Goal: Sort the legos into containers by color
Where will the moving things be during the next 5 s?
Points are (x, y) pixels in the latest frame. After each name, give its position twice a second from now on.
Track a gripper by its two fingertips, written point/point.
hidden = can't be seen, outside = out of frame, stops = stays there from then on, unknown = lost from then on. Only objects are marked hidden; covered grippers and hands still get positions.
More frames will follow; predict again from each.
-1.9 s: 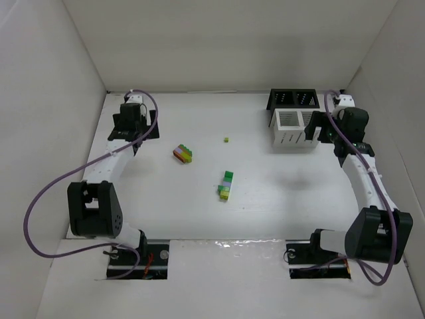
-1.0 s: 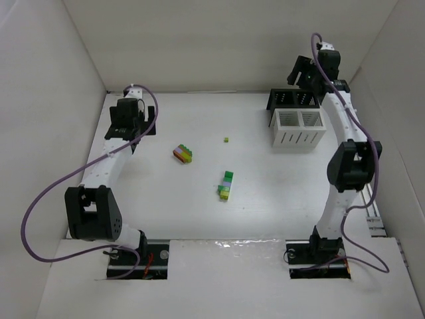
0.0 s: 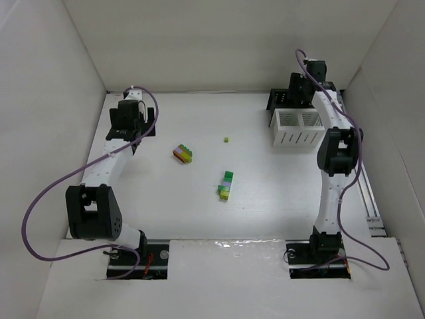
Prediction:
black slotted container: (293, 106) (294, 106) (296, 112) (298, 118) stops
white slotted container: (297, 128) (297, 128) (298, 134) (301, 142) stops
robot's left gripper: (123, 129)/(148, 128) (124, 131)/(149, 131) (125, 131)/(149, 131) (125, 131)/(149, 130) (125, 131)/(150, 130) (126, 131)/(151, 130) (132, 126)/(156, 128) (129, 133)/(154, 135) (127, 135)/(152, 136) stops
robot's right gripper: (289, 96)/(302, 98) (294, 99)/(297, 100) (296, 107)/(299, 107) (296, 114)/(300, 114) (292, 119)/(302, 119) (297, 106)/(308, 107) (260, 108)/(262, 105) (230, 143)/(231, 139) (229, 141)/(229, 136) stops

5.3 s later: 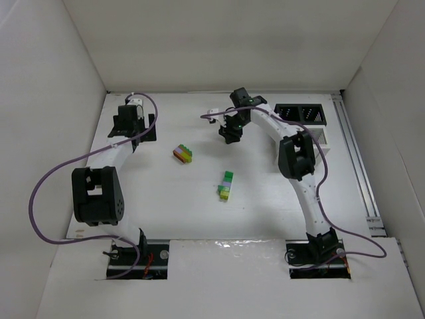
robot's left gripper: (127, 136)/(151, 135) (127, 135)/(150, 134) (129, 131)/(152, 131) (147, 115)/(170, 117) (156, 112)/(179, 113) (157, 113)/(180, 115) (162, 117)/(184, 123) (148, 119)/(170, 121) (140, 128)/(162, 127) (137, 130)/(158, 128) (140, 137)/(161, 135)
robot's right gripper: (227, 144)/(227, 137) (227, 142)/(227, 139) (228, 143)/(229, 141) (282, 89)/(284, 88) (305, 102)/(307, 102) (309, 109)/(315, 109) (300, 118)/(307, 115) (257, 154)/(252, 144) (249, 164)/(235, 151) (246, 178)/(231, 168) (242, 180)/(226, 169)

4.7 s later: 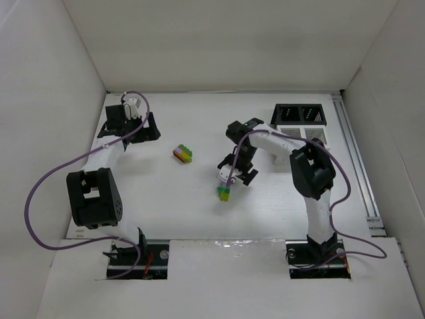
lavender lego brick: (226, 184) (226, 184) (226, 184) hidden (222, 171) (221, 148) hidden hidden hidden hidden hidden
lime and green lego piece: (224, 192) (224, 192) (224, 192) (223, 193) (220, 183) (212, 151) (207, 138) (204, 120) hidden (195, 110) (195, 108)
robot's left gripper: (139, 137)/(160, 134) (139, 137)/(160, 134) (139, 137)/(160, 135) (139, 140)/(160, 138) (142, 140)/(163, 140) (169, 129)/(182, 141) (187, 117)/(191, 121) (190, 116)/(196, 116) (201, 121)/(207, 123) (204, 123)/(206, 123) (203, 116)/(204, 117)
robot's right gripper: (245, 184)/(229, 174) (240, 175)/(225, 165) (239, 180)/(224, 171) (235, 181)/(227, 177) (232, 179)/(226, 175) (231, 150)/(228, 141) (224, 140)/(227, 132) (220, 132)/(224, 124) (214, 130)/(217, 122) (211, 126)/(215, 118) (215, 124)/(219, 116)

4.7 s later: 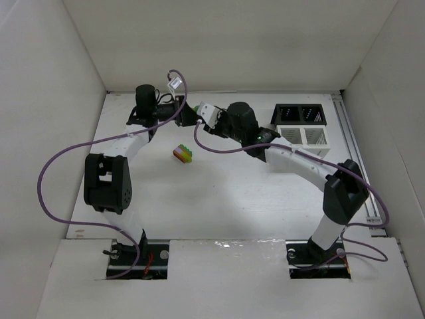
green lego brick: hidden hidden (207, 110) (207, 106) (208, 105) (219, 112) (226, 120) (227, 122) stops
lavender lego brick: hidden hidden (202, 107) (203, 104) (204, 103) (215, 109) (221, 117) (222, 119) (223, 119) stops
lime and green lego piece: (195, 110) (195, 107) (195, 104) (195, 100) (197, 99) (207, 105) (214, 111) (216, 113) (217, 113) stops
robot's left gripper: (205, 120)/(206, 120) (200, 114)/(202, 115) (202, 112)/(205, 113) (202, 108)/(206, 110) (204, 108)/(207, 109) (220, 116)/(221, 119) (222, 121)/(222, 125) (224, 122)/(223, 126) stops
robot's right gripper: (212, 124)/(215, 116) (230, 128)/(234, 121) (286, 91)/(294, 88) (286, 117)/(293, 116) (276, 112)/(288, 107) (238, 124)/(239, 117) (231, 125)/(229, 117) (226, 126)/(224, 117) (222, 128)/(221, 123) (226, 129)/(225, 124) (230, 129)/(228, 123)

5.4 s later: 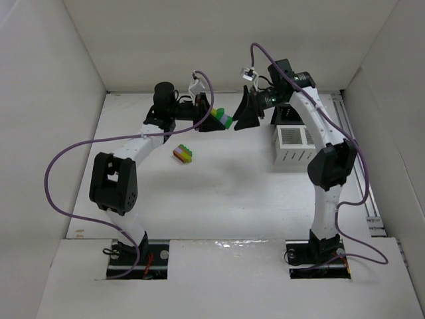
green lego brick: (228, 122) (228, 122) (228, 123) (232, 125) (238, 126) (241, 131) (245, 126) (236, 132) (234, 132) (233, 133) (242, 132)
lavender lego brick: (224, 119) (224, 119) (224, 120) (227, 122) (233, 124) (237, 129) (240, 124) (231, 130) (230, 131) (229, 132) (237, 131)
lime and green lego piece: (217, 114) (217, 114) (217, 115) (220, 117) (225, 119) (229, 125) (232, 119) (223, 128) stops
robot's left gripper: (225, 122)/(225, 126) (225, 122)/(225, 126) (225, 120)/(226, 128) (220, 119)/(220, 128) (215, 120)/(216, 126) (208, 116)/(211, 128) (218, 118)/(219, 133) (218, 124)/(219, 133) (218, 125)/(218, 137) (218, 128)/(218, 134) (216, 124)/(216, 131)
robot's right gripper: (234, 128)/(232, 120) (227, 128)/(226, 120) (225, 125)/(225, 122) (232, 126)/(232, 122) (235, 127)/(235, 123) (241, 135)/(243, 130) (241, 129)/(242, 123) (235, 135)/(236, 129) (232, 137)/(233, 130) (231, 138)/(232, 131) (239, 140)/(240, 134)

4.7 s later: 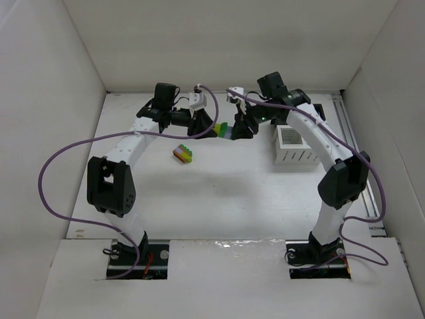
green lego brick: (233, 134) (247, 131) (261, 128) (257, 131) (253, 135) (245, 138) (237, 136) (231, 133) (228, 130) (234, 133) (253, 123)
lavender lego brick: (228, 132) (242, 130) (256, 127) (251, 130) (248, 133) (240, 137) (232, 135) (227, 132) (224, 128) (223, 127) (220, 115)
lime and green lego piece: (220, 130) (220, 126) (220, 122) (221, 138) (219, 147) stops
robot's left gripper: (218, 128)/(218, 134) (213, 122)/(214, 128) (216, 120)/(217, 126) (209, 147)/(212, 151) (205, 132)/(213, 146) (222, 116)/(223, 134) (224, 116)/(224, 133) (225, 117)/(225, 131) (226, 121)/(225, 130) (226, 124)/(226, 130) (221, 110)/(223, 115)
robot's right gripper: (232, 138)/(233, 131) (246, 141)/(248, 135) (260, 132)/(263, 127) (253, 135)/(255, 129) (254, 139)/(256, 133) (242, 143)/(243, 136) (236, 139)/(237, 132) (230, 134)/(231, 127) (227, 134)/(227, 127) (232, 136)/(233, 129) (261, 130)/(264, 125)

